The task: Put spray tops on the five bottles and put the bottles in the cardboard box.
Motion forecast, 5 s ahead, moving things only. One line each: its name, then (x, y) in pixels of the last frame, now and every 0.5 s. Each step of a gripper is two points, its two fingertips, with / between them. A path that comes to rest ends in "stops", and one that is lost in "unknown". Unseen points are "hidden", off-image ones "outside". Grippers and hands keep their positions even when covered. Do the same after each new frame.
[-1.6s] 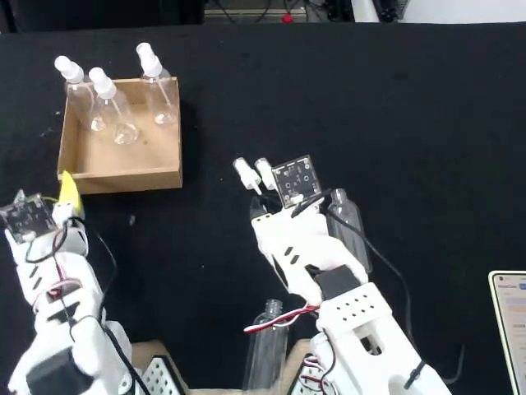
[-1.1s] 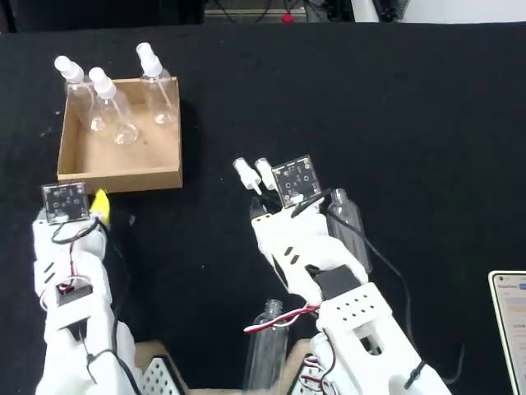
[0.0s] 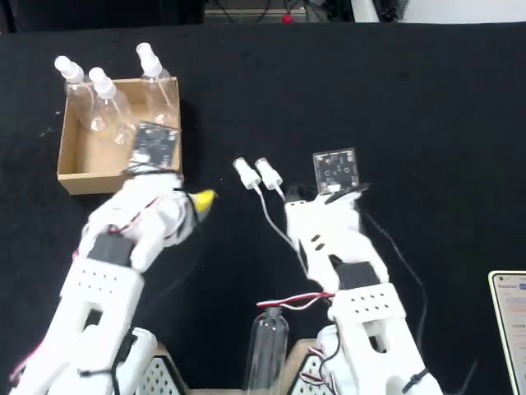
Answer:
clear plastic bottle: (266, 349) (266, 349) (266, 349) (266, 349) (260, 350) (239, 337) (198, 288) (165, 266) (163, 264) (161, 265) (172, 253)
left gripper: (176, 181)/(215, 193) (216, 251)/(256, 264) (256, 321)/(298, 335) (252, 327)/(297, 341) (248, 341)/(290, 357) (236, 316)/(272, 331) (197, 264)/(233, 278) (163, 247)/(198, 263) (160, 247)/(194, 267) (159, 244)/(192, 265) (164, 230)/(196, 248)
right gripper: (293, 186)/(313, 183) (316, 176)/(332, 174) (339, 166)/(352, 166) (339, 166)/(352, 166) (339, 166)/(352, 166) (339, 166)/(352, 166) (339, 166)/(352, 166) (338, 166)/(350, 166) (335, 165)/(347, 165) stops

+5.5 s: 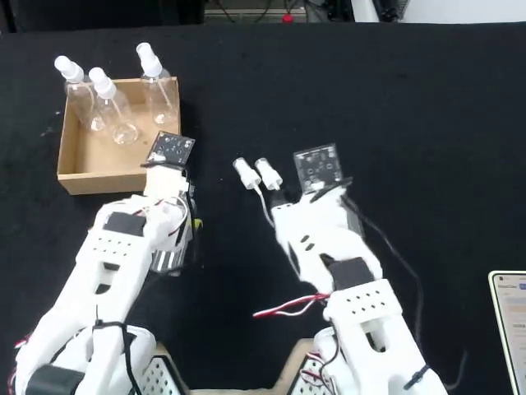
clear plastic bottle: (175, 235) (174, 235) (174, 235) (174, 235) (174, 235) (174, 235) (174, 235) (174, 235) (174, 235) (210, 212) (233, 193)
white spray top with tube: (257, 193) (257, 193) (257, 193) (261, 193) (257, 195) (256, 195) (256, 195) (254, 194) (275, 204) (293, 143) (313, 98)
left gripper: (166, 217)/(201, 224) (166, 218)/(201, 225) (166, 218)/(201, 225) (166, 218)/(201, 225) (166, 218)/(201, 225) (166, 218)/(201, 225) (166, 218)/(201, 225) (166, 218)/(201, 225) (166, 218)/(201, 225) (203, 194)/(238, 204) (226, 175)/(260, 189)
right gripper: (275, 191)/(291, 186) (263, 181)/(282, 174) (253, 185)/(275, 176) (257, 187)/(284, 178) (270, 188)/(298, 180) (239, 178)/(267, 167) (238, 181)/(265, 170) (242, 179)/(258, 174) (259, 182)/(277, 176) (278, 122)/(305, 116) (299, 78)/(334, 73)

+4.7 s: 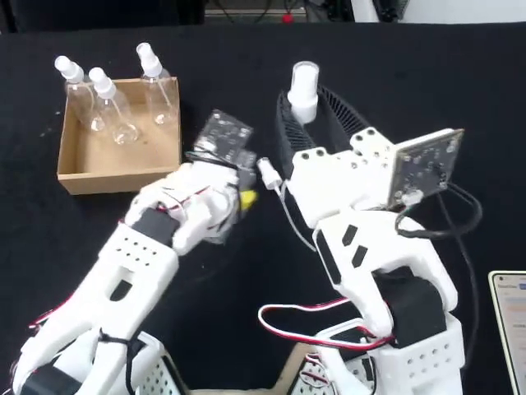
clear plastic bottle: (228, 201) (237, 188) (210, 183) (207, 185) (226, 198) (234, 203) (229, 197) stops
white spray top with tube: (299, 112) (322, 89) (298, 56) (247, 71) (255, 72) (256, 73) (246, 74) (238, 91) (233, 132) (238, 158) (236, 155)
left gripper: (222, 182)/(256, 194) (229, 171)/(263, 186) (196, 162)/(237, 179) (194, 162)/(236, 179) (213, 172)/(254, 192) (222, 176)/(263, 198) (215, 173)/(256, 192) (210, 171)/(251, 189) stops
right gripper: (285, 91)/(317, 86) (307, 68)/(344, 65) (288, 28)/(323, 29) (230, 47)/(265, 42) (240, 49)/(279, 46) (241, 50)/(281, 48) (230, 51)/(267, 46) (221, 70)/(256, 62) (216, 118)/(248, 107) (221, 146)/(257, 133) (221, 150)/(260, 134)

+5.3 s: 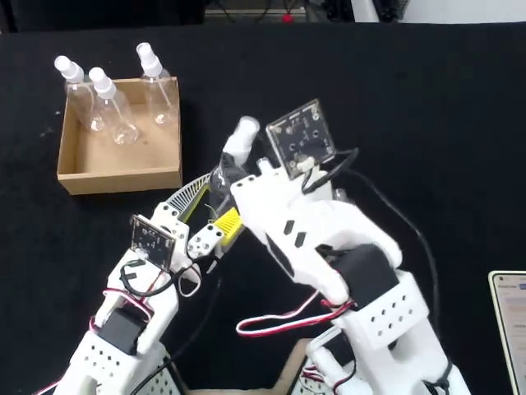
clear plastic bottle: (225, 196) (225, 194) (225, 194) (225, 195) (225, 195) (225, 196) (227, 198) (227, 198) (225, 196) (223, 195) (154, 178)
white spray top with tube: (235, 154) (231, 160) (229, 165) (229, 169) (229, 166) (229, 166) (231, 171) (231, 173) (229, 173) (227, 173) (151, 158)
left gripper: (211, 174)/(251, 193) (211, 172)/(251, 192) (211, 173)/(251, 193) (211, 175)/(251, 194) (211, 175)/(251, 195) (212, 175)/(252, 195) (214, 176)/(253, 198) (214, 176)/(253, 199) (212, 175)/(250, 198) (210, 174)/(248, 197) (135, 165)/(178, 169)
right gripper: (221, 153)/(262, 135) (226, 134)/(247, 124) (225, 127)/(236, 121) (218, 129)/(228, 123) (224, 122)/(235, 118) (222, 121)/(232, 117) (219, 129)/(229, 125) (219, 137)/(233, 128) (216, 142)/(234, 128) (212, 147)/(235, 128) (237, 164)/(262, 149)

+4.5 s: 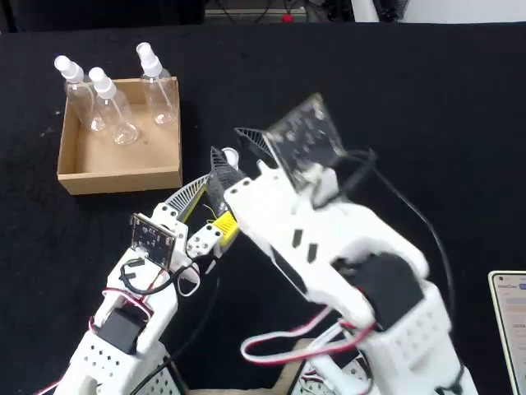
clear plastic bottle: (223, 195) (154, 178) (89, 163) (80, 153) (66, 138) (69, 136) (70, 132) (74, 134) (71, 137) (72, 141) (74, 143)
white spray top with tube: (227, 173) (151, 158) (78, 144) (67, 133) (49, 104) (55, 99) (56, 97) (60, 102) (56, 104) (58, 109) (60, 112)
left gripper: (210, 174)/(248, 197) (135, 165)/(178, 169) (65, 156)/(111, 142) (54, 142)/(100, 129) (40, 126)/(83, 115) (46, 123)/(86, 112) (47, 117)/(87, 106) (50, 119)/(89, 109) (46, 122)/(84, 112) (48, 126)/(85, 117) (49, 129)/(88, 120)
right gripper: (212, 147)/(235, 128) (237, 164)/(262, 149) (243, 186)/(273, 172) (228, 205)/(256, 189) stops

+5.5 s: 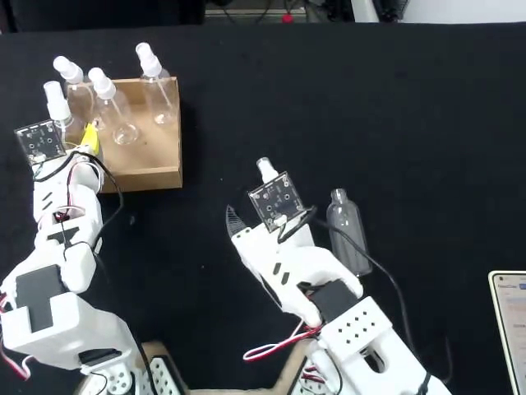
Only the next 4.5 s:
clear plastic bottle: (76, 146) (78, 146) (84, 151) stops
white spray top with tube: (62, 114) (63, 114) (74, 123) stops
left gripper: (51, 132)/(90, 123) (49, 132)/(95, 122) (45, 132)/(104, 123) (36, 141)/(96, 121) (46, 155)/(106, 140) (66, 171)/(125, 165) (120, 186)/(175, 194) (177, 202)/(229, 222) (205, 219)/(264, 235) (205, 222)/(265, 236)
right gripper: (228, 206)/(256, 189) (228, 206)/(256, 189) (228, 206)/(256, 189) (228, 206)/(256, 189) (253, 191)/(278, 180) (263, 182)/(286, 174) (265, 181)/(287, 173) (268, 180)/(290, 172) (283, 174)/(305, 169) (283, 174)/(305, 169)

